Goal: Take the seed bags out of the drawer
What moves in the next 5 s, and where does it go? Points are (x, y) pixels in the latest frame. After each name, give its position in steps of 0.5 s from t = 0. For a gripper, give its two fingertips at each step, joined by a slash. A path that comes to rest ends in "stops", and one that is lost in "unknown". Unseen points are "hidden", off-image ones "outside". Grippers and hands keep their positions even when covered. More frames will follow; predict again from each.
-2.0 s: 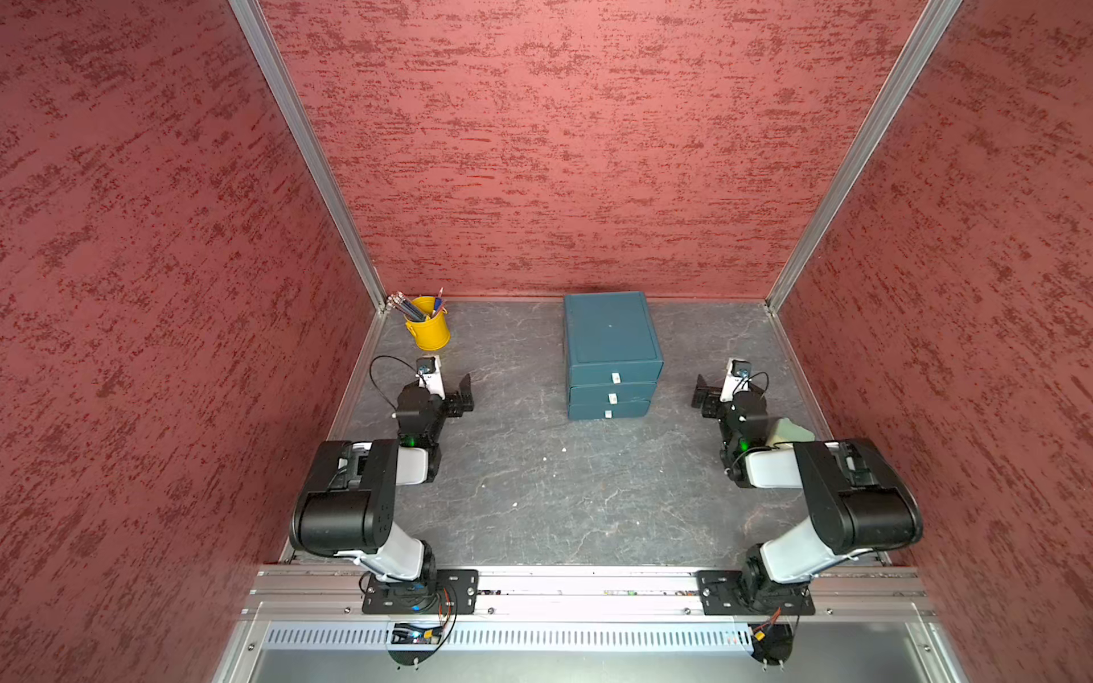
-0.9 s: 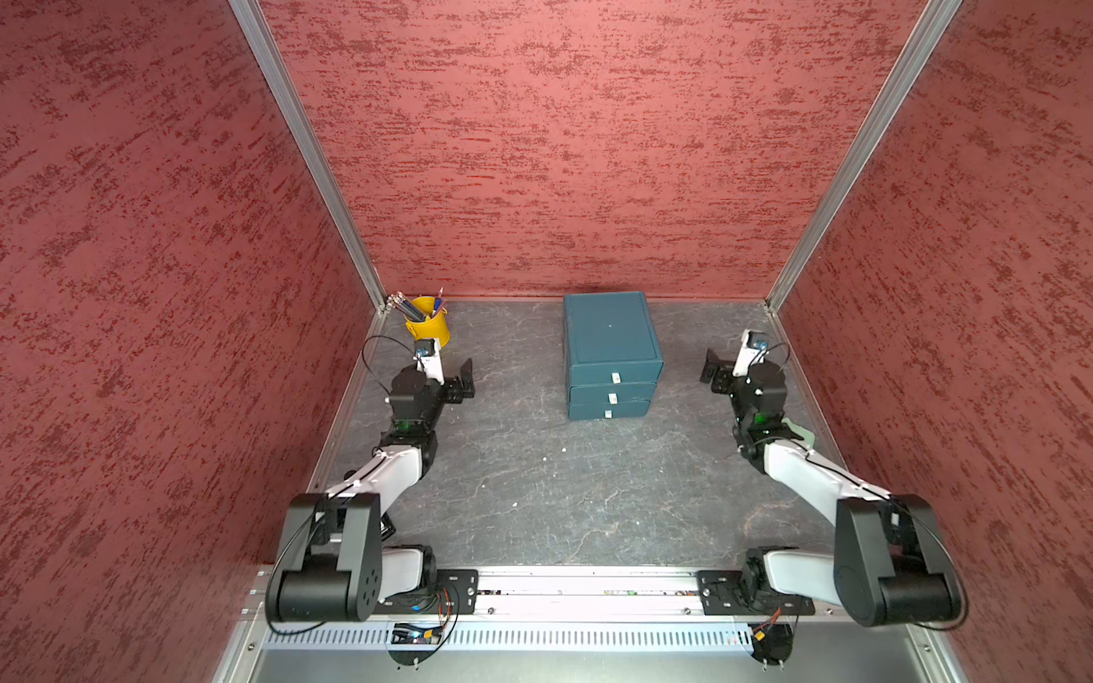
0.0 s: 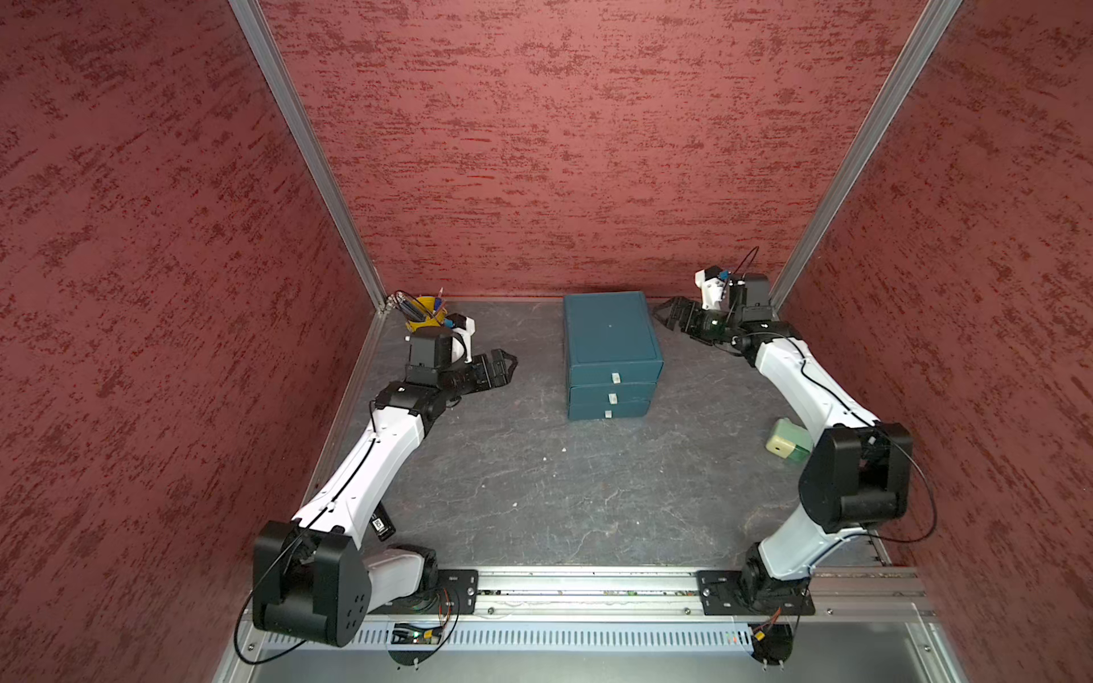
teal drawer cabinet: (611, 353) (606, 353) (557, 360) (540, 364) (541, 364) (557, 360) stops
teal top drawer: (613, 347) (608, 347) (557, 353) (540, 357) (541, 357) (558, 353) (558, 353) (559, 355) (560, 359) (564, 374) (570, 391)
teal middle drawer: (611, 367) (606, 367) (557, 374) (541, 377) (543, 377) (557, 374) (557, 374) (557, 374) (557, 374) hidden hidden
left gripper: (514, 355)/(507, 379) (517, 360)/(509, 384) (512, 357)/(507, 382) (514, 359)/(507, 382) (535, 364)/(528, 388) (552, 367)/(543, 391) (545, 356)/(538, 378) stops
right gripper: (654, 307)/(663, 324) (618, 319)/(630, 331) (570, 330)/(582, 341) (565, 331)/(576, 345) (582, 376)/(591, 393) (567, 389)/(576, 406) (565, 384)/(570, 396) (564, 383)/(568, 392) (566, 389)/(571, 397) (572, 406)/(577, 415) (578, 428)/(582, 435)

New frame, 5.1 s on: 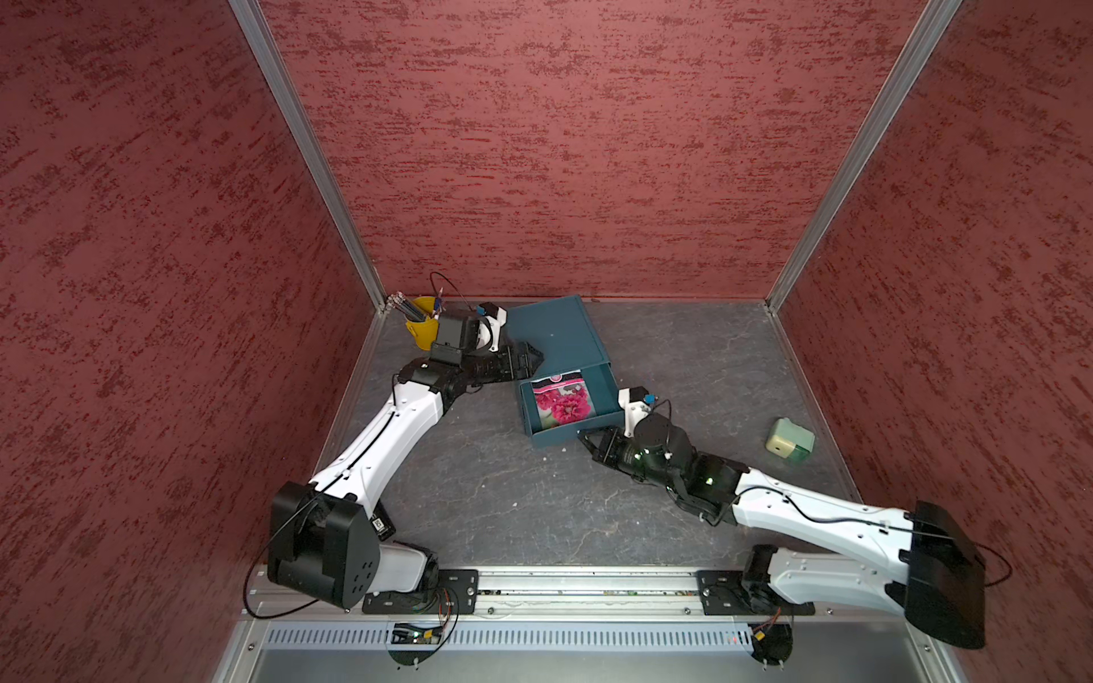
right gripper: (579, 432)/(582, 439) (581, 441)/(586, 449) (587, 444)/(591, 452) (592, 430)/(597, 445) (596, 415)/(602, 437) (587, 400)/(593, 426) (572, 388)/(577, 415) (569, 389)/(575, 416) (567, 390)/(573, 416) (564, 391)/(570, 415) (561, 391)/(564, 411)

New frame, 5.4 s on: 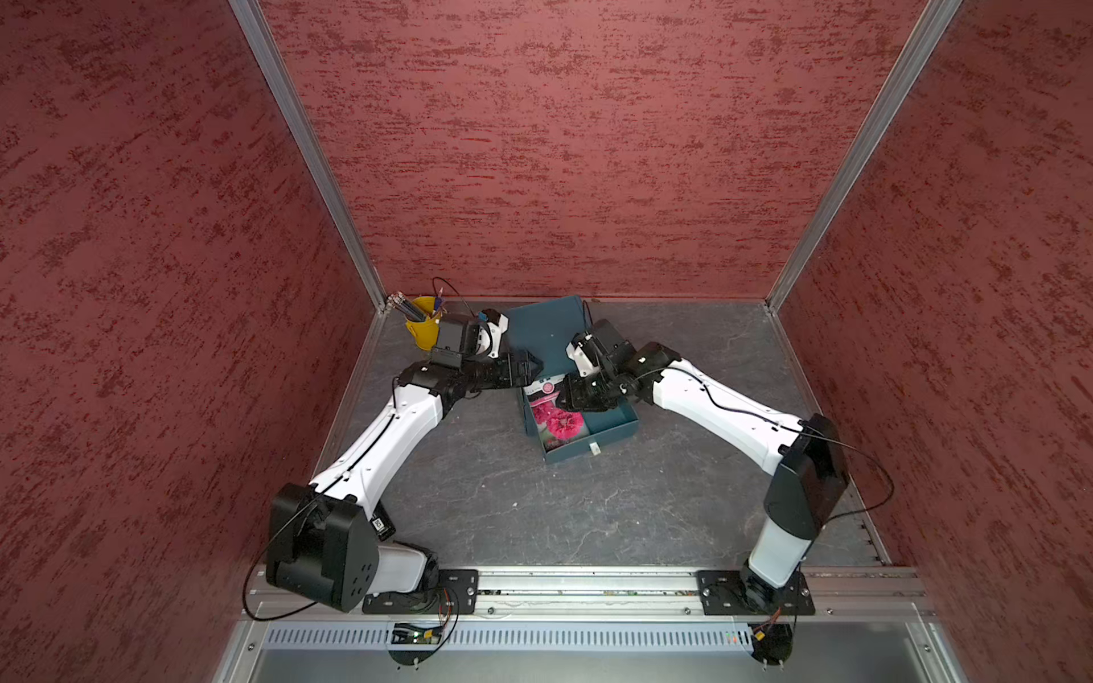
pink flower seed bag: (555, 412) (555, 412) (559, 410) (564, 408) (567, 406) (593, 393) (642, 365) (658, 354) (654, 357) (653, 365) (646, 360)
right gripper: (558, 391)/(560, 408) (566, 391)/(569, 411) (573, 387)/(576, 408) (580, 384)/(581, 403) (587, 383)/(584, 398) (614, 373)/(609, 386) (663, 351)/(658, 362) (678, 341)/(673, 350) (669, 341)/(666, 350) (668, 348)/(664, 359) (668, 349)/(663, 363)

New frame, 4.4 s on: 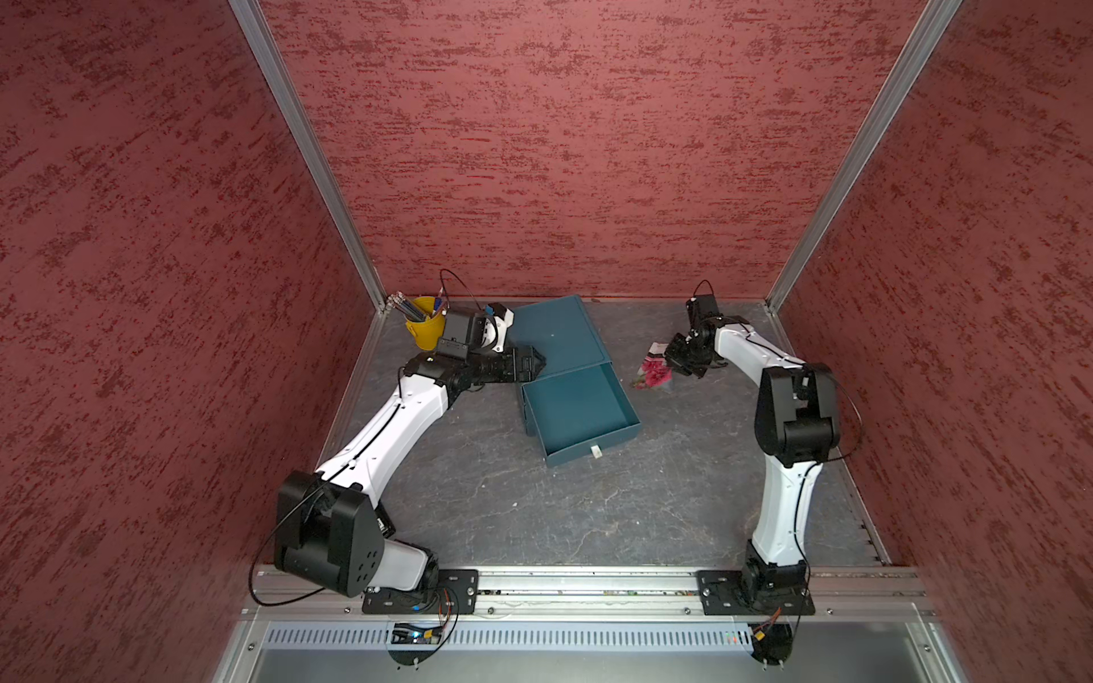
teal top drawer: (581, 413) (581, 413) (581, 413) (581, 413) (581, 413) (578, 406) (570, 386) (563, 366) (559, 355) stops
right gripper: (668, 348)/(664, 359) (669, 348)/(664, 362) (659, 351)/(655, 368) (641, 414)/(645, 437) (599, 457)/(610, 484) (576, 452)/(588, 480) (561, 429)/(572, 459) (549, 410)/(558, 439) (545, 399)/(554, 430) (542, 396)/(550, 427) (558, 417)/(565, 445)

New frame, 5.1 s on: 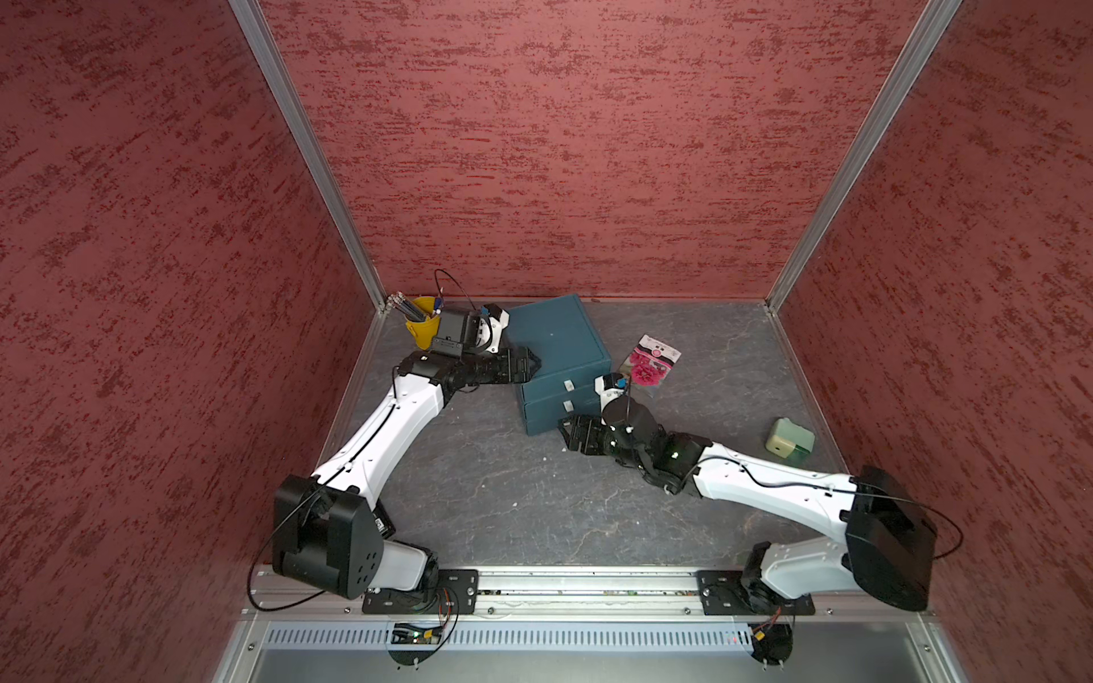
teal middle drawer: (557, 374) (557, 374) (557, 374) (557, 374) (557, 374) (561, 388) (569, 408) (574, 424) stops
orange flower seed bag: hidden hidden hidden hidden hidden (555, 394) (560, 407) (566, 422) (569, 428) stops
right gripper: (560, 420)/(567, 447) (562, 409)/(568, 431) (560, 405)/(567, 421) (563, 405)/(568, 416) (565, 405)/(569, 414) (570, 418)/(573, 427) (578, 440)/(583, 448) (585, 459)/(590, 468) (591, 468)/(595, 477) (596, 469)/(599, 482) (594, 468)/(599, 488)

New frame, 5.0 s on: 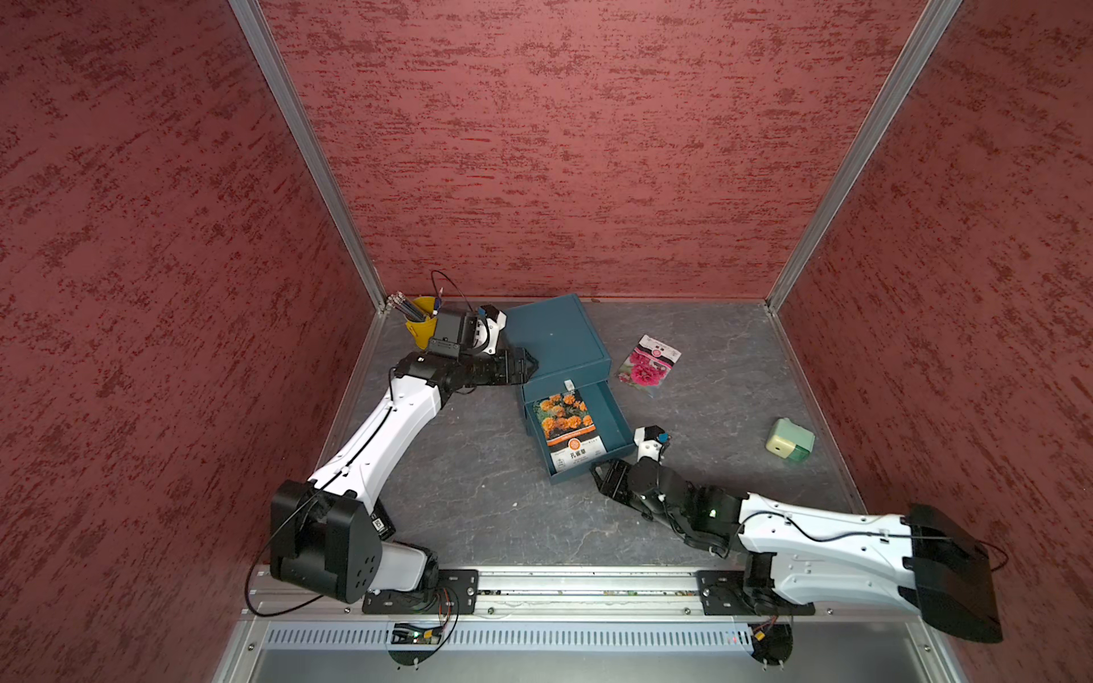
right gripper: (594, 468)/(599, 488) (590, 445)/(594, 467) (586, 422)/(589, 446) (579, 407)/(582, 432) (581, 412)/(584, 435) (586, 417)/(589, 439) (586, 420)/(589, 442) (577, 416)/(581, 439) stops

